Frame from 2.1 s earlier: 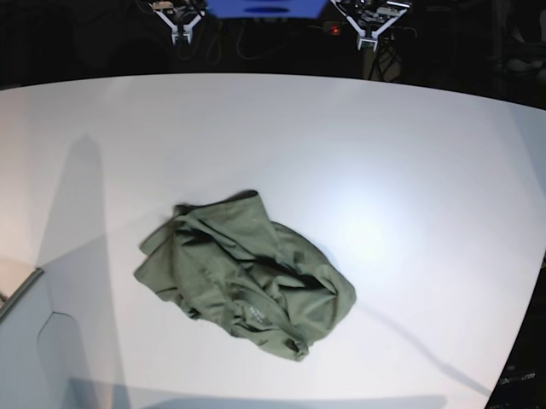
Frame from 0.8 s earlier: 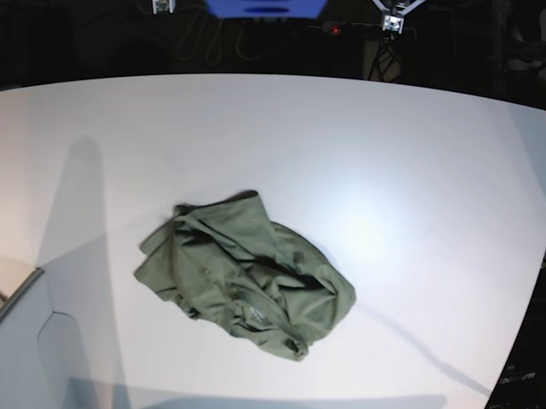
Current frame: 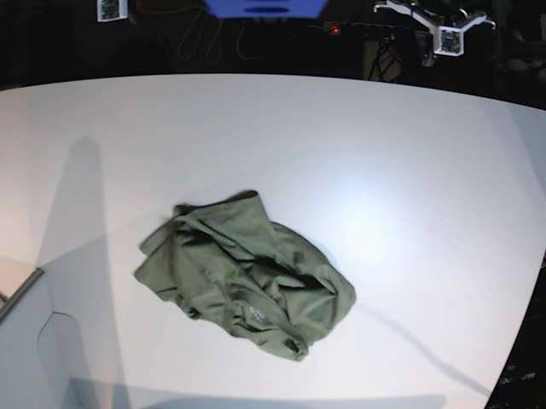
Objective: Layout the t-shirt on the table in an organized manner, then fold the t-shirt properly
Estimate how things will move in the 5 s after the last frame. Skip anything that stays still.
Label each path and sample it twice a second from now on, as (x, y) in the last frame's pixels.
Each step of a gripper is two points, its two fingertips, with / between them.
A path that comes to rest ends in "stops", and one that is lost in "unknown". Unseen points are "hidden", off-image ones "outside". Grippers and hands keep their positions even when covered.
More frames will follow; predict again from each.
green t-shirt: (247, 273) (247, 273) (247, 273) (247, 273) (247, 273) (247, 272) (268, 246) (295, 212) (304, 205) (304, 205) (313, 194)
robot's left gripper: (427, 59)/(427, 59) (435, 148)/(422, 146) (404, 221)/(374, 215) (302, 197)/(261, 185) (282, 210)/(236, 195) (268, 208)/(248, 202) (280, 186)/(279, 185) (372, 167)/(370, 167) (372, 158)/(370, 158) (372, 158)/(371, 158) (405, 156)/(403, 156)
robot's right gripper: (135, 19)/(134, 19) (113, 118)/(112, 118) (147, 158)/(126, 158) (148, 155)/(125, 157) (148, 155)/(125, 156) (151, 143)/(128, 144) (150, 144)/(128, 146) (184, 157)/(159, 161) (281, 165)/(250, 176) (263, 180)/(262, 180) (136, 253)/(134, 253)

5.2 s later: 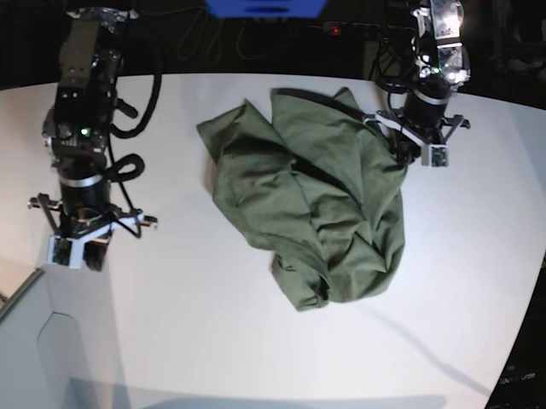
green t-shirt: (317, 191) (316, 192) (315, 192) (305, 203) (287, 222) (274, 233) (263, 247) (268, 247) (266, 247) (264, 244) (263, 236)
robot's left gripper: (406, 160)/(405, 160) (404, 158)/(403, 158) (404, 158)/(403, 158) (407, 160)/(406, 160) (427, 195)/(426, 195) (436, 282)/(435, 282) (436, 291)/(399, 287) (424, 171)/(389, 173) (389, 188)/(387, 188) (421, 209)/(419, 209) (450, 204)/(448, 204)
robot's right gripper: (103, 266)/(101, 265) (246, 193)/(214, 205) (240, 191)/(214, 199) (166, 253)/(164, 254) (71, 296)/(69, 295) (62, 319)/(60, 319) (62, 299)/(61, 298) (67, 274)/(66, 274) (70, 268)/(43, 260) (121, 237)/(95, 229) (150, 222)/(128, 222)

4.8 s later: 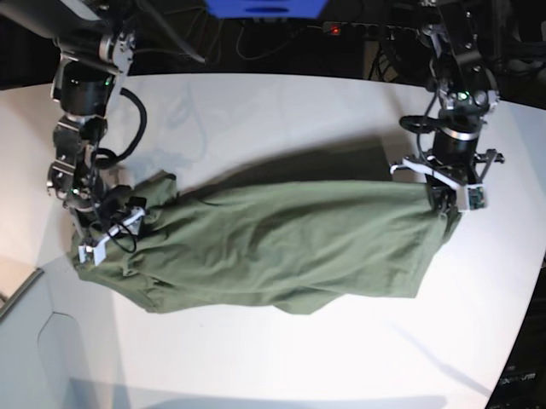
green t-shirt: (264, 240) (260, 230) (279, 276) (294, 345) hidden hidden (268, 276) (269, 253) (269, 253) (269, 253) (268, 258)
robot's left gripper: (439, 206)/(437, 207) (463, 202)/(461, 202) (468, 292)/(467, 292) outside outside (438, 365)/(436, 365) (467, 185)/(465, 185) (466, 179)/(465, 179) (471, 193)/(469, 193) (469, 191)/(468, 191) (471, 197)/(470, 198)
robot's right gripper: (141, 232)/(115, 228) (127, 197)/(125, 198) (102, 305)/(100, 305) outside outside (112, 342)/(109, 342) (154, 189)/(152, 189) (136, 197)/(102, 204) (128, 166)/(98, 170) (122, 173)/(102, 174) (88, 202)/(87, 202)

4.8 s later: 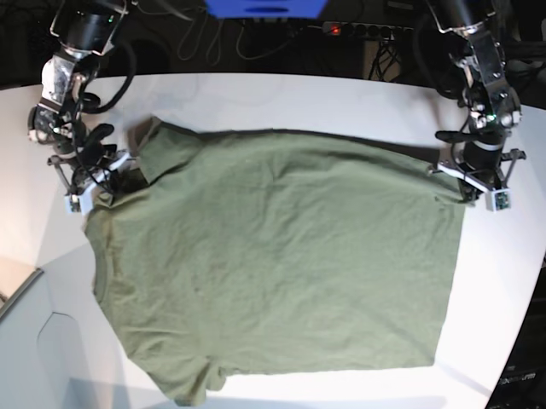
green t-shirt: (269, 254) (268, 264) (268, 260) (268, 259) (267, 256) (262, 246) (261, 239) (264, 254) (267, 268) (270, 278) (269, 279)
robot's left gripper: (470, 197)/(469, 197) (471, 198)/(470, 198) (470, 197)/(468, 197) (468, 197)/(467, 198) (468, 195)/(467, 195) (466, 166)/(464, 167) (465, 149)/(464, 149) (468, 169)/(466, 170) (477, 238)/(476, 238) (474, 254)/(472, 255) (468, 277)/(467, 277)
robot's right gripper: (116, 186)/(115, 186) (93, 228)/(92, 228) (141, 237)/(116, 245) (131, 186)/(105, 193) (134, 176)/(133, 177) (88, 139)/(86, 140) (90, 140)/(88, 141) (89, 204)/(88, 204) (127, 256)/(125, 256) (132, 276)/(130, 277) (132, 277)/(130, 277)

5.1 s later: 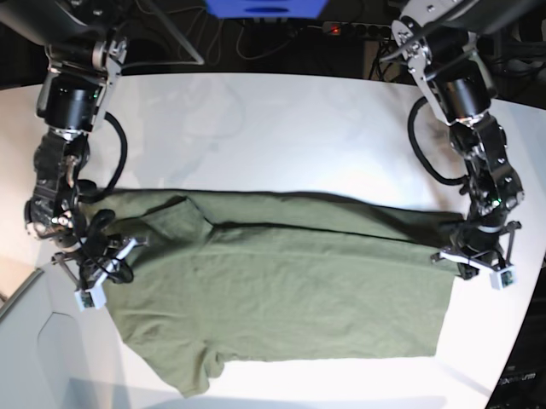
green t-shirt: (269, 279) (269, 279) (269, 279) (269, 279) (269, 279) (271, 279) (268, 276) (268, 264) (270, 248) (272, 225) (273, 193)
robot's left gripper: (468, 274)/(466, 275) (467, 262)/(460, 265) (481, 248)/(457, 258) (468, 220)/(444, 229) (455, 222)/(454, 222) (456, 215)/(455, 216) (464, 201)/(462, 202) (481, 270)/(480, 270) (485, 206)/(484, 207) (480, 142)/(479, 143) (485, 128)/(484, 128)
robot's right gripper: (127, 277)/(126, 278) (134, 275)/(118, 277) (132, 250)/(105, 255) (121, 222)/(94, 226) (101, 216)/(76, 216) (115, 205)/(91, 205) (95, 198)/(92, 198) (70, 274)/(66, 274) (77, 221)/(73, 222) (82, 143)/(79, 144) (98, 105)/(95, 106)

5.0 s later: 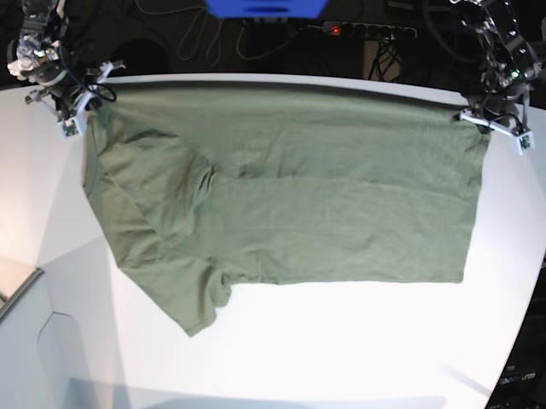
green t-shirt: (273, 193) (271, 189) (270, 187) (270, 187) (270, 187) (270, 187) (270, 187) (271, 186) (274, 181) (268, 162) (266, 152)
robot's left gripper: (485, 128)/(484, 128) (485, 126)/(482, 128) (508, 142)/(488, 150) (514, 214)/(490, 227) (497, 254)/(472, 268) (470, 241)/(446, 253) (473, 235)/(463, 239) (453, 244)/(452, 245) (466, 242)/(466, 242) (473, 217)/(472, 217) (468, 190)/(458, 194)
robot's right gripper: (98, 105)/(95, 106) (94, 98)/(88, 100) (81, 144)/(55, 150) (115, 238)/(89, 240) (127, 260)/(104, 256) (142, 252)/(120, 251) (137, 249)/(136, 249) (137, 244)/(135, 244) (131, 225)/(129, 226) (108, 191)/(106, 191) (112, 174)/(110, 174)

